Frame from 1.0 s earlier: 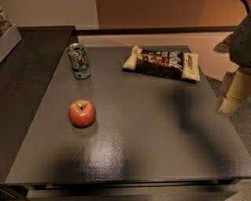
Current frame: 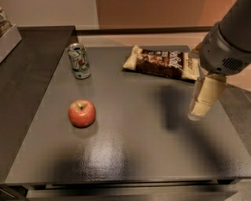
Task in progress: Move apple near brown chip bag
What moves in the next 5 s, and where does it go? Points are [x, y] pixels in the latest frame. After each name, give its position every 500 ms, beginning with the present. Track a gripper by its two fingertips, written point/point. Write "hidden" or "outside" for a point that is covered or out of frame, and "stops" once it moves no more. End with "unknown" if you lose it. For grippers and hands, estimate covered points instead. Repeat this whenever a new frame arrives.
red apple: [82, 113] [82, 113] [82, 113] [82, 113] [82, 113] [82, 113] [82, 113] [81, 115] [86, 110] [100, 94] [117, 79]
robot gripper: [194, 118]/[189, 55] [166, 125]/[164, 63] [138, 131]/[138, 71] [114, 137]/[116, 78] [97, 142]/[103, 84] [86, 146]/[95, 88] [78, 148]/[90, 90] [75, 135]/[85, 99] [79, 125]/[88, 98] [93, 107]/[102, 83] [110, 91]/[119, 70]

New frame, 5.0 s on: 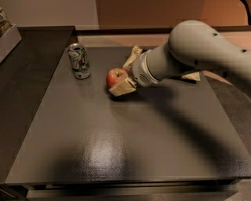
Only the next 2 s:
red apple: [117, 79] [129, 75] [140, 72] [148, 69] [150, 70]
robot gripper: [110, 91]/[119, 70] [121, 86]/[130, 67] [133, 82]/[141, 63] [140, 79]/[149, 61] [142, 80]/[151, 62]

